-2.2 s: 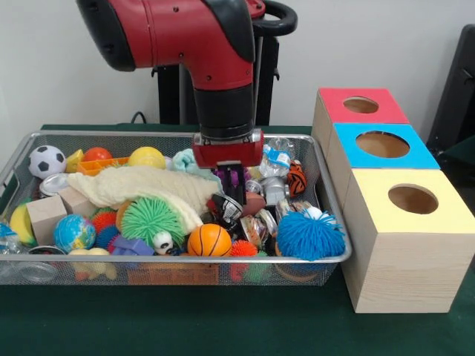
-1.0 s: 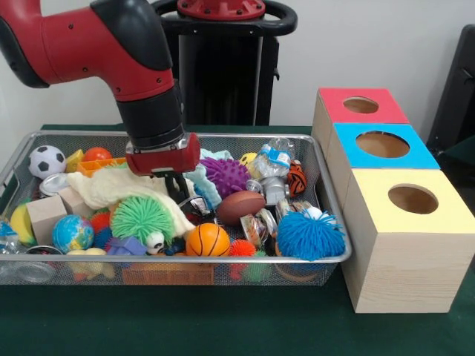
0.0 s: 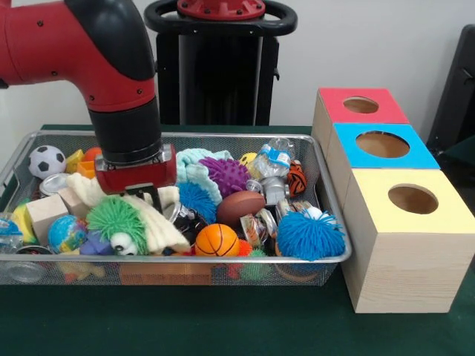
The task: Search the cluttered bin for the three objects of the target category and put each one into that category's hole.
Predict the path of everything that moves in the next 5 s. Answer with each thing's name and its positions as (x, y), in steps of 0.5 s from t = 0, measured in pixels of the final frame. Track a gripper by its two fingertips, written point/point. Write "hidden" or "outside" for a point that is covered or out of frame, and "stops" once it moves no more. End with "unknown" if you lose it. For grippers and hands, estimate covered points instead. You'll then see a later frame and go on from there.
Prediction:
cream knitted cloth: (136, 208) (138, 216) (144, 214) (146, 211) stops
green spiky ball with eyes: (118, 224) (120, 230) (124, 230) (125, 230) stops
crushed black can: (185, 222) (184, 235) stops
gripper: (153, 229)/(153, 229) (130, 235)/(130, 235) (107, 241)/(107, 241) (115, 238)/(115, 238) (158, 202)/(158, 202) (187, 183)/(187, 183) (202, 207)/(202, 207) (187, 198)/(187, 198) (176, 172)/(176, 172) (175, 171)/(175, 171) (184, 176)/(159, 180)

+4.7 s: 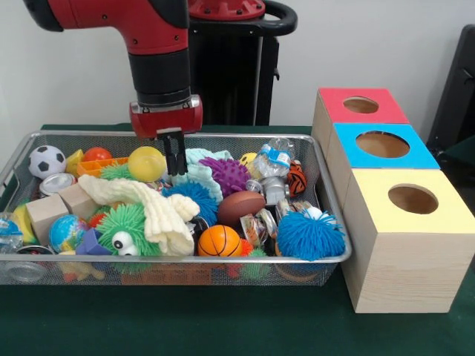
blue spiky ball: (191, 204) (191, 204) (191, 204) (193, 206) (199, 212) (200, 211) (197, 205) stops
yellow tennis ball: (146, 164) (146, 164) (146, 165) (146, 165) hidden hidden (159, 171) stops
gripper: (176, 176)/(176, 176) (178, 176)/(153, 180) (178, 177)/(152, 181) (192, 202)/(167, 206) (195, 216)/(171, 221) (187, 201)/(162, 205) (132, 143)/(104, 142) (134, 145)/(106, 144) (175, 165)/(149, 167) (183, 177)/(157, 180) (183, 186)/(159, 190)

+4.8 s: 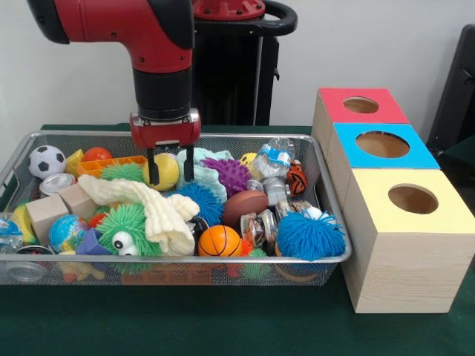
multicolored patterned cloth: (162, 197) hidden hidden hidden hidden hidden hidden (162, 169) (166, 145) (205, 122) (281, 83)
blue spiky ball: (197, 205) (197, 206) (196, 207) (195, 208) (193, 207) (190, 206) (188, 200) (186, 186) (191, 169) (234, 147) (317, 108)
yellow tennis ball: (161, 172) (162, 176) (163, 180) (162, 182) (161, 182) (160, 182) (157, 170) (149, 155) (140, 147) stops
gripper: (183, 181)/(157, 184) (184, 192)/(160, 195) (183, 202)/(158, 205) (180, 213)/(155, 216) (172, 214)/(158, 216) (161, 216)/(161, 216) (164, 209)/(164, 209) (164, 173)/(164, 173) (168, 154)/(168, 154) (204, 135)/(203, 135) (291, 90)/(291, 90)

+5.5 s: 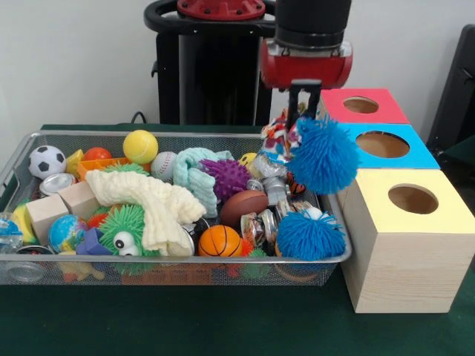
multicolored patterned cloth: (286, 133) (261, 150) (242, 186) (235, 205) (235, 205) (235, 205) (235, 202) (234, 191) (231, 178) (230, 176) (240, 157)
blue spiky ball: (323, 156) (294, 174) (269, 213) (259, 234) stops
gripper: (297, 135)/(297, 135) (265, 160)/(265, 160) (265, 162)/(249, 161) (271, 162)/(240, 161) (270, 173)/(240, 173) (251, 206)/(221, 205) (230, 219)/(201, 218) (233, 211)/(206, 211) (226, 196)/(217, 196) (221, 196)/(221, 196) (224, 177)/(224, 177)

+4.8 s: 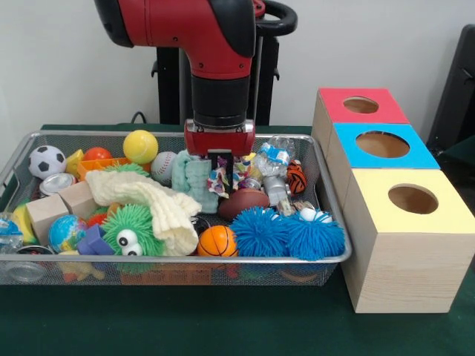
multicolored patterned cloth: (229, 174) (259, 135) (307, 143) (371, 164) (426, 162) (435, 170) (426, 178) (414, 180) (391, 192) (394, 191) (396, 191)
gripper: (220, 193)/(220, 193) (248, 152)/(248, 152) (296, 165)/(296, 165) (357, 193)/(357, 193) (416, 183)/(416, 183) (423, 190)/(423, 190) (414, 203)/(414, 203) (402, 200)/(402, 200) (417, 197)/(384, 194) (422, 193)/(388, 190) (426, 171)/(391, 167)

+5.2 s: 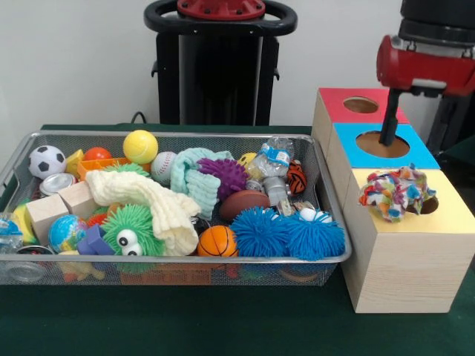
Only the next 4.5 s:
gripper: (424, 157)/(389, 153) (412, 121)/(376, 116) (377, 118)/(377, 118) (377, 144)/(377, 144) (413, 173)/(413, 173) (426, 186)/(426, 186) (413, 202)/(413, 202) (372, 200)/(372, 200) (348, 191)/(348, 191) (353, 190)/(353, 190)

